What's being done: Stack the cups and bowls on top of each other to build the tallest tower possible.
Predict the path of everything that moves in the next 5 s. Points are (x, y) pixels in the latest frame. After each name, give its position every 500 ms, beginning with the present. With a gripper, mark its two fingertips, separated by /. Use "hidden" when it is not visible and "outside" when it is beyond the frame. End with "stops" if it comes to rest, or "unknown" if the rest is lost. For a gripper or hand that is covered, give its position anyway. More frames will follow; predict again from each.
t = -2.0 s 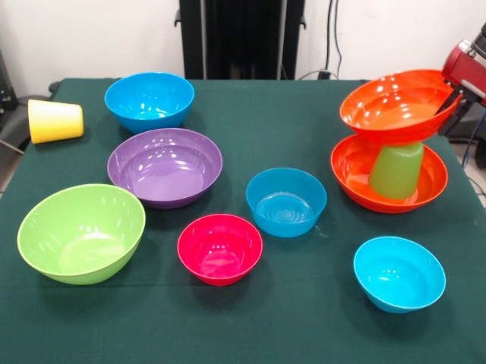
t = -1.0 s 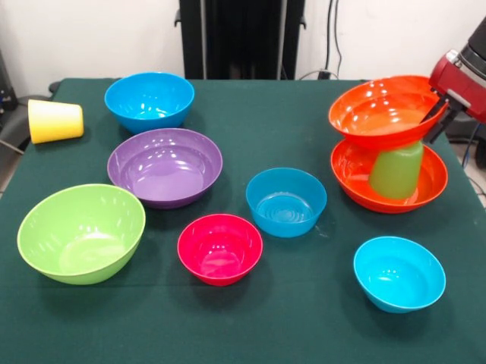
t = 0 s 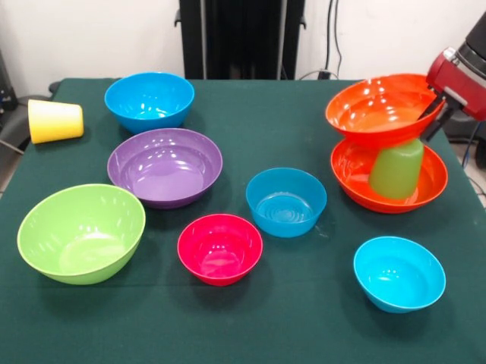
orange shallow bowl: (384, 111) (402, 66) (423, 58) (439, 65) (449, 79) (437, 91) (430, 96) (425, 99) (424, 100) (421, 109) (407, 112)
gripper: (423, 140)/(423, 140) (434, 104)/(434, 104) (463, 85)/(463, 85) (483, 90)/(483, 90) outside (477, 120)/(477, 120) (467, 127)/(467, 127) (461, 131)/(461, 131) (461, 131)/(461, 131) (457, 139)/(457, 139) (442, 140)/(442, 140)

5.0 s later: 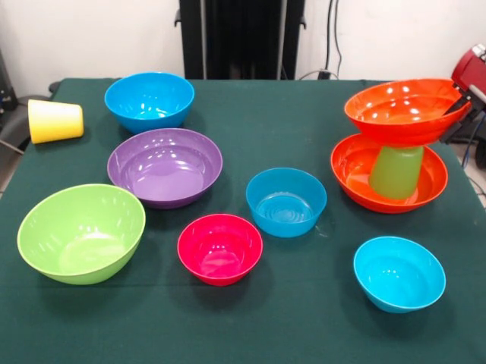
orange shallow bowl: (408, 112) (402, 110) (402, 110) (400, 111) (399, 112) (400, 113) (400, 116) (397, 121) (392, 122) stops
gripper: (442, 140)/(442, 140) (436, 138)/(436, 138) (436, 138)/(436, 138) (432, 141)/(432, 141) (432, 141)/(432, 141) (433, 142)/(433, 142) (434, 145)/(434, 145) (430, 151)/(430, 151) (424, 153)/(424, 153) stops

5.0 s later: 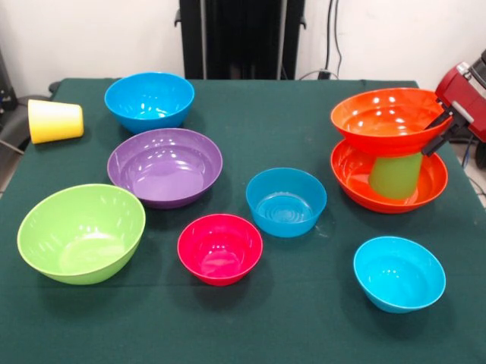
orange shallow bowl: (392, 122) (392, 122) (392, 122) (392, 122) (386, 121) (386, 121) (385, 121) (385, 121) (384, 121) (377, 136) (366, 143)
gripper: (424, 153)/(424, 153) (424, 153)/(424, 153) (424, 153)/(424, 153) (424, 153)/(424, 153) (435, 163)/(414, 142) (434, 163)/(414, 142) (434, 163)/(414, 142) (434, 163)/(413, 141) (436, 162)/(415, 140) (447, 140)/(424, 119) (456, 110)/(432, 89)

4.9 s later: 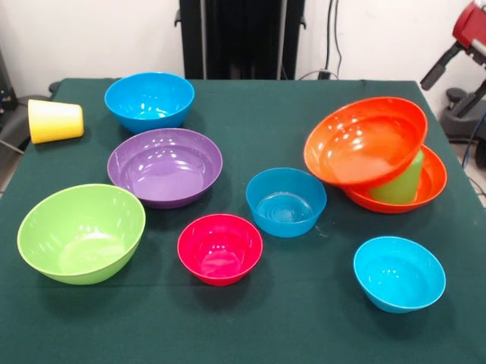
gripper: (456, 111)/(432, 90) (456, 98)/(431, 78) (452, 99)/(428, 78) (449, 99)/(426, 78) (441, 99)/(418, 78) (434, 98)/(411, 77) (418, 97)/(397, 75) (403, 93)/(383, 71) (386, 87)/(367, 65) (371, 80)/(353, 58) (367, 77)/(348, 54)

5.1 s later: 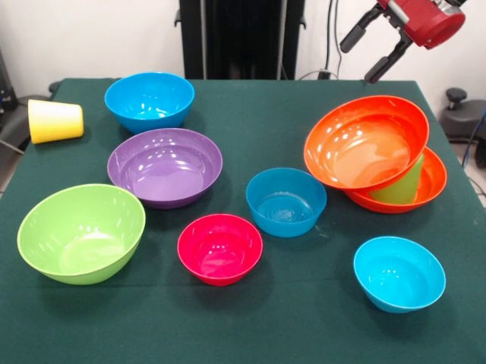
gripper: (367, 78)/(348, 55) (366, 86)/(346, 64) (354, 86)/(334, 64) (334, 80)/(315, 58) (314, 79)/(296, 58) (299, 88)/(280, 68) (297, 98)/(277, 79) (291, 100)/(271, 80) (288, 99)/(269, 79) (288, 103)/(268, 84) (290, 111)/(268, 93)

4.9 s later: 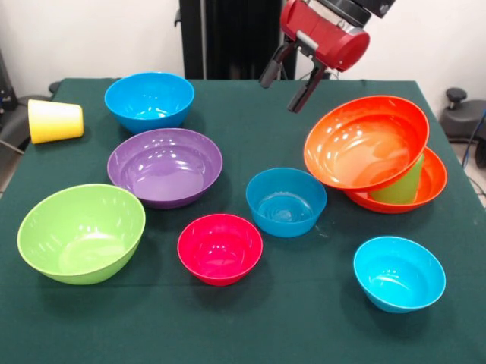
gripper: (290, 108)/(269, 90) (287, 119)/(265, 102) (279, 120)/(258, 103) (275, 121)/(255, 104) (283, 123)/(263, 106) (285, 122)/(264, 105) (285, 122)/(264, 105) (285, 122)/(264, 105) (272, 120)/(252, 104) (252, 113)/(234, 98) (256, 112)/(239, 97)

